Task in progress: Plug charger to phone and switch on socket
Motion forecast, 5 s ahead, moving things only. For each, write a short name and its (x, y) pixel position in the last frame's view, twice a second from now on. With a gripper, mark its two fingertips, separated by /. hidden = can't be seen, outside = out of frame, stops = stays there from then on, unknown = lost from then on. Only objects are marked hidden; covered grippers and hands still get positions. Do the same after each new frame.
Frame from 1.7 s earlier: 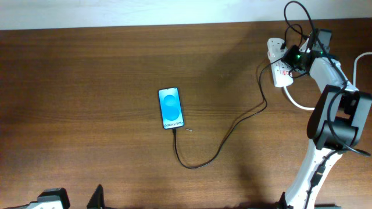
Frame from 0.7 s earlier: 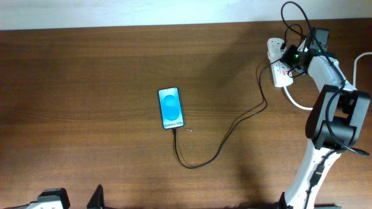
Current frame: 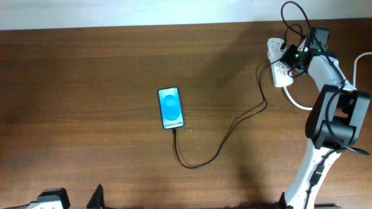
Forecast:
robot's right gripper: (284, 60)/(284, 60) (283, 61)/(283, 61) (283, 62)/(283, 62) (283, 63)/(283, 63) (286, 70)/(286, 70) (311, 64)/(311, 65) (293, 62)/(293, 62) (286, 58)/(286, 58) stops

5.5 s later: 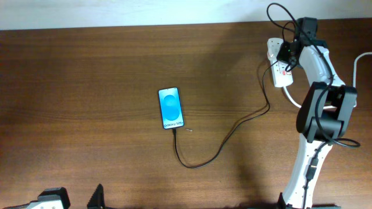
robot's right gripper: (284, 59)/(284, 59) (284, 61)/(284, 61) (283, 61)/(283, 61) (284, 61)/(284, 61) (275, 62)/(275, 62) (265, 64)/(265, 64) (302, 60)/(302, 60) (289, 57)/(289, 57) (286, 59)/(286, 59) stops

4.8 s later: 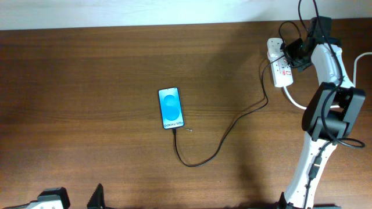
robot's right gripper: (285, 58)/(285, 58) (284, 59)/(285, 59) (283, 60)/(283, 60) (290, 70)/(290, 70) (336, 68)/(336, 68) (358, 91)/(358, 91) (355, 135)/(370, 144) (330, 190)/outside (287, 192)/(334, 194) (279, 171)/(322, 157) (270, 126)/(306, 116)

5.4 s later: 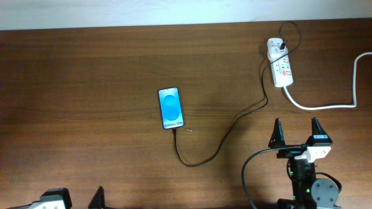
robot's left gripper: (62, 193)/(102, 188) (62, 193)/(102, 188) (62, 193)/(102, 188) (62, 193)/(101, 188) (74, 144)/(110, 137) (89, 133)/(121, 128) (93, 133)/(126, 131) (93, 133)/(126, 131) (93, 133)/(126, 131) (93, 133)/(126, 131) (81, 136)/(113, 131)
robot's right gripper: (278, 119)/(312, 118) (273, 122)/(305, 122) (271, 124)/(302, 125) (271, 124)/(302, 125) (271, 124)/(302, 125) (271, 124)/(302, 125) (271, 124)/(302, 125) (271, 124)/(302, 125) (271, 124)/(302, 125) (266, 126)/(296, 126) (266, 126)/(296, 125)

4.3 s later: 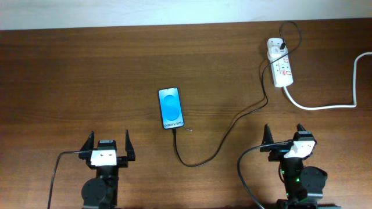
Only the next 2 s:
robot's left gripper: (94, 133)/(126, 131) (82, 136)/(115, 131) (81, 136)/(113, 131) (78, 137)/(110, 131) (78, 137)/(110, 131)

